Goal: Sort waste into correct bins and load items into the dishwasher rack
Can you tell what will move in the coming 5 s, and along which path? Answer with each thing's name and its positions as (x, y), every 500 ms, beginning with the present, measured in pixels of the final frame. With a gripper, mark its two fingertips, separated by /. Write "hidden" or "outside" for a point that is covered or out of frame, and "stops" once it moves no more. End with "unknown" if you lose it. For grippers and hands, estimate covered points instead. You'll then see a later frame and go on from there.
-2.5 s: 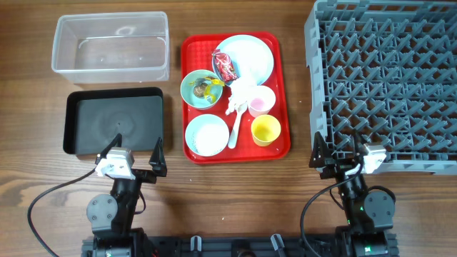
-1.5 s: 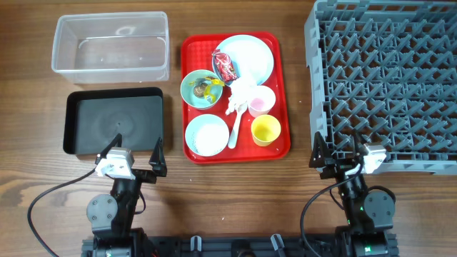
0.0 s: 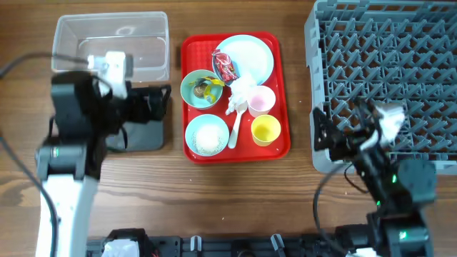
yellow wrapper: (207, 86) (207, 86) hidden (204, 74) (163, 65) (121, 56) (121, 56) (121, 56) (121, 56) hidden (120, 56)
red wrapper: (224, 66) (224, 66) (224, 66) (224, 66) (224, 66) (224, 66) hidden (228, 63) (192, 43) (134, 61) (137, 61)
robot's left gripper: (132, 84)/(168, 88) (202, 74)/(231, 89) (192, 77)/(216, 89) (204, 81)/(204, 81) (117, 32)/(133, 31) (188, 26)/(221, 35) (219, 60)/(239, 67) (229, 63)/(229, 63) (155, 30)/(155, 30) (135, 43)/(168, 44) (227, 82)/(244, 100)
robot's right gripper: (315, 109)/(352, 99) (292, 79)/(325, 68) (292, 88)/(321, 82) (292, 88)/(321, 81) (292, 86)/(321, 79) (292, 86)/(321, 79) (292, 86)/(321, 80) (292, 86)/(321, 80) (292, 87)/(321, 81) (292, 93)/(321, 87) (292, 95)/(321, 90)

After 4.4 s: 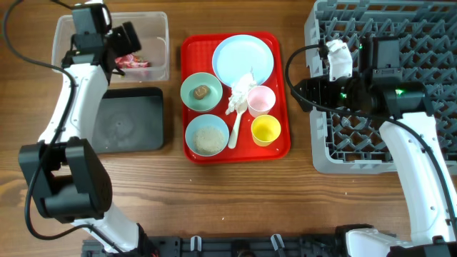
yellow wrapper: hidden (120, 56) (120, 56) (120, 56) (120, 56) (125, 48) (125, 48) hidden (125, 48) stops
crumpled white napkin: (241, 92) (241, 92) (242, 82) (243, 71) (104, 34) (109, 50) stops
green bowl: (201, 92) (201, 92) (201, 92) (201, 92) (201, 92) (201, 92) (202, 91) (177, 100) (149, 123) (137, 106) (167, 81)
brown food piece: (201, 92) hidden hidden hidden (201, 92) (201, 92) hidden (160, 111) (144, 125) (122, 124) (114, 128)
robot's left gripper: (100, 44)/(134, 35) (225, 77)/(243, 96) (234, 98)/(242, 107) (238, 89)/(238, 89) (109, 46)/(113, 46) (184, 59)/(216, 68) (225, 98)/(226, 98) (214, 93)/(214, 93) (160, 111)/(160, 111) (135, 96)/(135, 96) (176, 80)/(176, 80)

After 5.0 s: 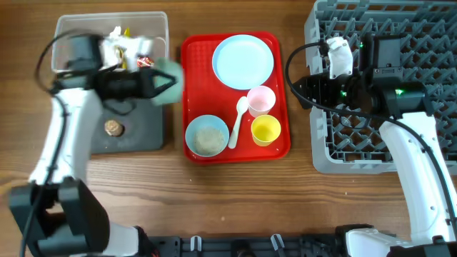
green bowl: (167, 81) hidden (201, 84) stops
light blue bowl: (207, 135) (207, 135) (207, 135) (206, 135) (205, 134) (204, 131) (195, 125) (150, 102) (150, 107) (149, 105) (147, 101)
white rice: (208, 140) (208, 140) (208, 140) (207, 140) (206, 140) (205, 137) (196, 132) (149, 109) (142, 116) (141, 121) (141, 124)
robot's left gripper: (176, 80)/(176, 80) (210, 87)/(215, 89) (199, 85)/(235, 98) (219, 133)/(244, 145) (221, 137)/(226, 139) (220, 141)/(220, 141) (221, 138)/(221, 138) (169, 93)/(169, 93) (156, 100)/(156, 100) (144, 102)/(144, 102) (138, 89)/(138, 89)

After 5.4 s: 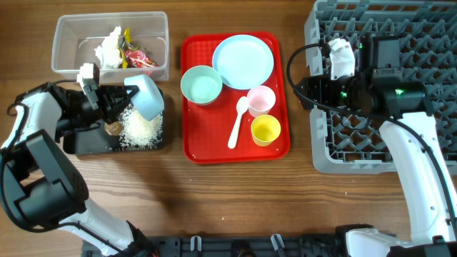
light blue bowl: (145, 97) (190, 108) (209, 118) (210, 119) (211, 121) stops
robot's left gripper: (138, 88)/(138, 88) (225, 115)/(225, 115) (226, 122)/(226, 122) (224, 125)/(239, 134) (143, 77)/(182, 78) (142, 90)/(179, 88) (141, 90)/(179, 88) (141, 90)/(179, 88) (141, 90)/(179, 88) (141, 90)/(179, 88) (140, 86)/(177, 83)
robot's right gripper: (295, 89)/(325, 84) (295, 88)/(325, 83) (293, 84)/(323, 79) (293, 84)/(323, 79) (271, 74)/(300, 67) (219, 124)/(239, 114) (224, 126)/(231, 122) (227, 126)/(233, 124) (228, 119)/(233, 117) (226, 118)/(235, 116) (228, 122)/(236, 119)

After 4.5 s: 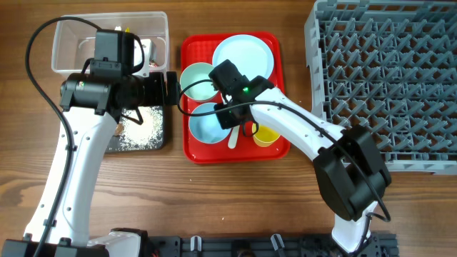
light blue bowl: (209, 123) (209, 123) (209, 123) (206, 96) (272, 61) (339, 26) (363, 10) (341, 18) (332, 25) stops
robot's left gripper: (141, 90)/(179, 88) (140, 86)/(177, 83) (105, 89)/(138, 68) stops
robot's right gripper: (226, 118)/(235, 116) (228, 122)/(236, 119) (228, 119)/(232, 117) (229, 84)/(229, 84) outside (379, 5)/(379, 5) (368, 13)/(368, 13) (323, 33)/(329, 30) (304, 30)/(323, 20) (216, 73)/(230, 69) (217, 87)/(225, 86)

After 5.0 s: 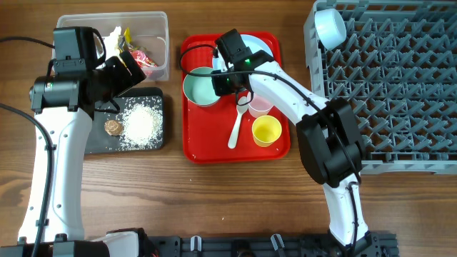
green bowl: (203, 86) (246, 38) (358, 41) (378, 59) (349, 59) (341, 59) (338, 59) (335, 59) stops
light blue plate: (243, 61) (243, 61) (243, 61) (243, 61) (243, 61) (243, 61) (242, 61) (240, 60) (237, 56) (329, 27) (396, 15)
white plastic spoon: (238, 122) (238, 122) (238, 122) (238, 122) (238, 122) (238, 122) (238, 122) (238, 122) (236, 128) (236, 131) (236, 131)
robot's right gripper: (217, 87)/(225, 86) (237, 59)/(238, 58) (403, 33)/(404, 33) (381, 60)/(382, 60) (344, 56)/(353, 53) (307, 53)/(342, 40) (261, 49)/(283, 49) (265, 74)/(271, 75) (261, 72)/(261, 72) outside (444, 22)/(444, 22)

